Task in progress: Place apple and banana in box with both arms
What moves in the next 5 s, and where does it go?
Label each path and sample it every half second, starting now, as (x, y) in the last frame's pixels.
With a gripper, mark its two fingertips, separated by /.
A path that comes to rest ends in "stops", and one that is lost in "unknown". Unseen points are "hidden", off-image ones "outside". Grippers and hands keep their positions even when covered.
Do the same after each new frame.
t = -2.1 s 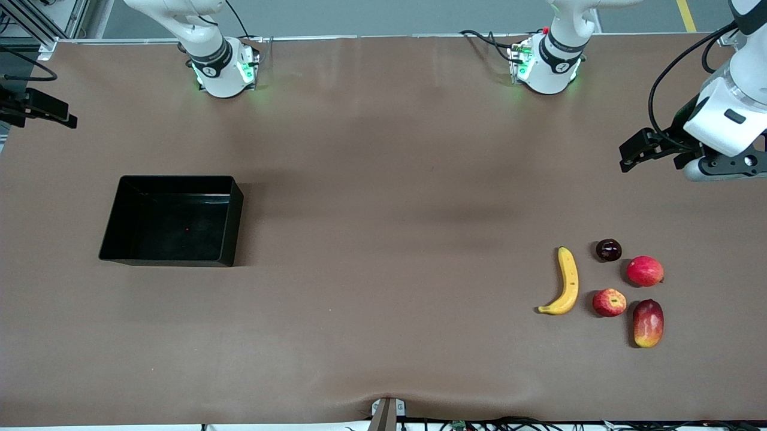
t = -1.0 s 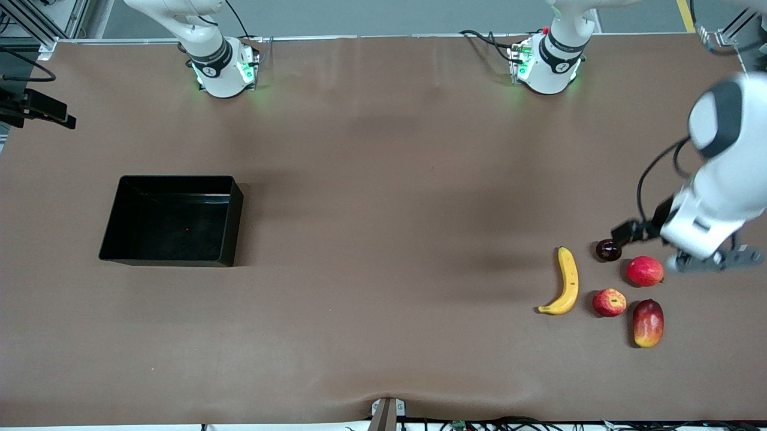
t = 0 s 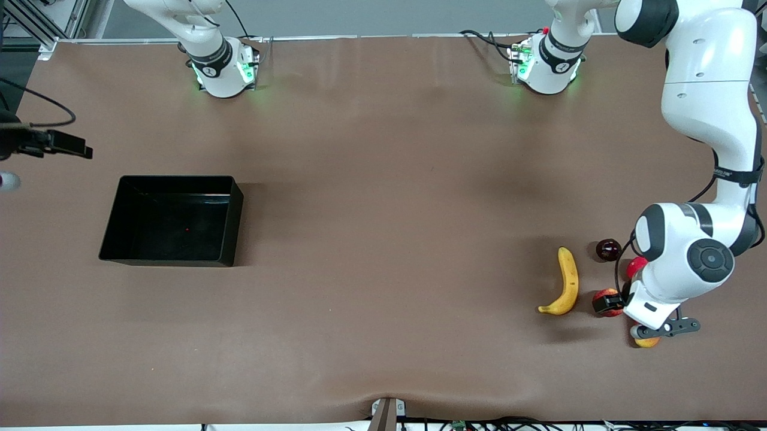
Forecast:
black box: (171, 220) (171, 220) (171, 220) (171, 220) (176, 214) (181, 206) (206, 201) (284, 204) (359, 208) (417, 218) (430, 223)
red apple: (609, 303) (609, 303) (609, 303) (609, 303) (614, 308) (620, 313) (624, 316) (624, 310) (621, 303) (599, 286) (527, 260)
robot's left gripper: (599, 310)/(633, 304) (597, 309)/(630, 303) (592, 306)/(625, 301) (595, 306)/(621, 302) (594, 308)/(620, 304) (603, 315)/(630, 311) (613, 320)/(642, 316) (609, 314)/(639, 311) (603, 304)/(635, 301) (590, 288)/(621, 285) (511, 262)/(540, 257)
robot's right gripper: (45, 153)/(89, 154) (58, 183)/(97, 187) (76, 207)/(111, 211) (93, 216)/(124, 217) (109, 218)/(119, 217) (116, 209)/(118, 209) (137, 204)/(139, 204) (223, 204)/(225, 205) (301, 205)/(302, 205) (361, 207)/(363, 207) (365, 217)/(380, 218)

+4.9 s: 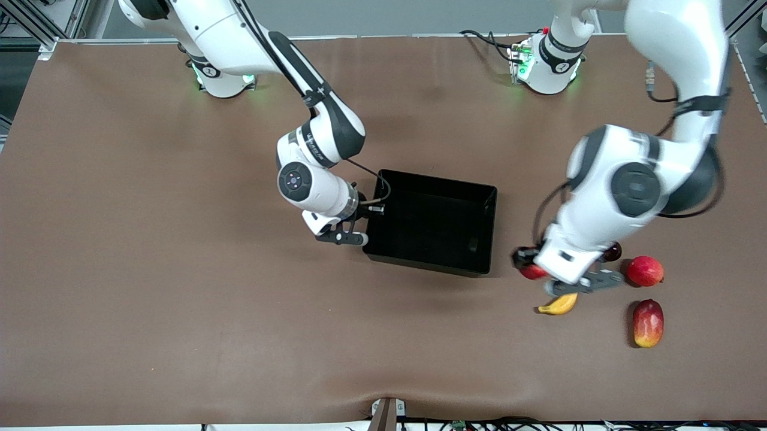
red apple: (535, 265) (490, 237) (471, 221) hidden hidden hidden (457, 205) stops
robot's left gripper: (521, 266)/(551, 262) (478, 235)/(506, 228) (450, 214)/(476, 209) (449, 207)/(474, 205) (444, 206)/(469, 205) (443, 215)/(476, 212) (492, 236)/(530, 237) (548, 262)/(583, 271) (556, 274)/(589, 284) (561, 278)/(578, 283) (562, 282)/(574, 285)
robot's right gripper: (369, 215)/(380, 216) (296, 212)/(331, 217) (196, 201)/(233, 212) (104, 183)/(145, 193) (46, 166)/(90, 173) (30, 153)/(73, 153) (26, 148)/(73, 146) (33, 148)/(81, 144) (28, 148)/(77, 144) (22, 147)/(72, 143) (22, 147)/(72, 143)

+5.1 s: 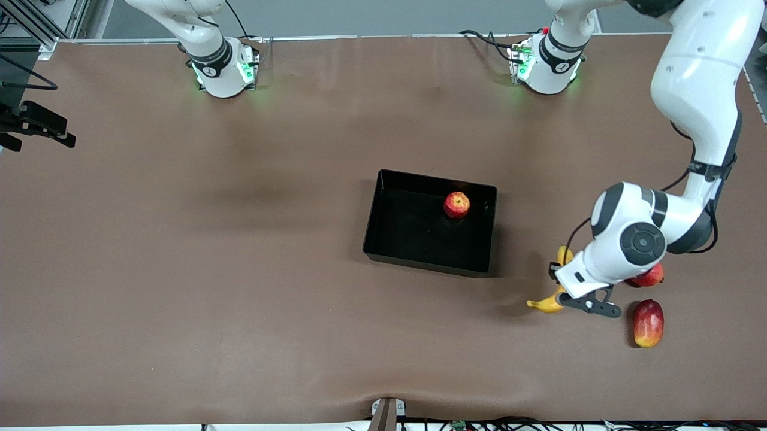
yellow banana: (557, 283) (497, 254) (444, 229) (415, 219) (413, 225) (413, 229) stops
robot's left gripper: (558, 280)/(570, 283) (499, 251)/(513, 253) (441, 221)/(454, 223) (420, 215)/(433, 218) (417, 226)/(429, 229) (414, 227)/(425, 230) (414, 230)/(428, 233) (408, 245)/(442, 251) (459, 255)/(501, 256) (525, 259)/(572, 254) (564, 251)/(612, 245)
robot's right gripper: (22, 147)/(72, 143) (22, 146)/(72, 143) (22, 146)/(72, 142) (32, 147)/(82, 142) (36, 148)/(87, 142) stops

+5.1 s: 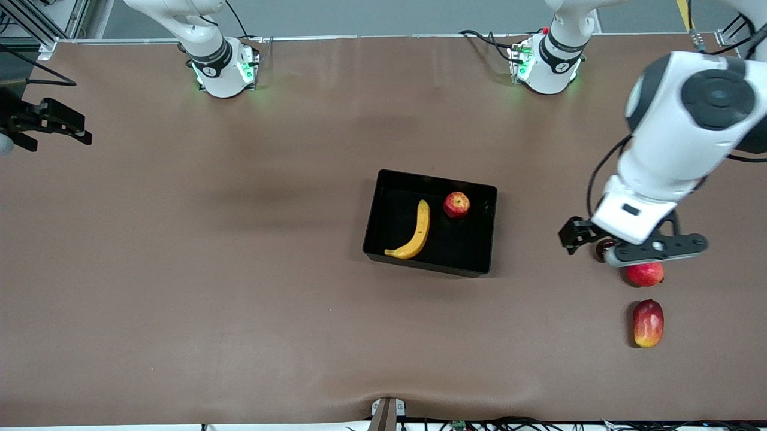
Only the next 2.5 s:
robot's left gripper: (571, 250)/(618, 244) (621, 230)/(672, 228) (650, 221)/(703, 218) (667, 186)/(720, 184) (648, 156)/(698, 155) (652, 153)/(703, 152)

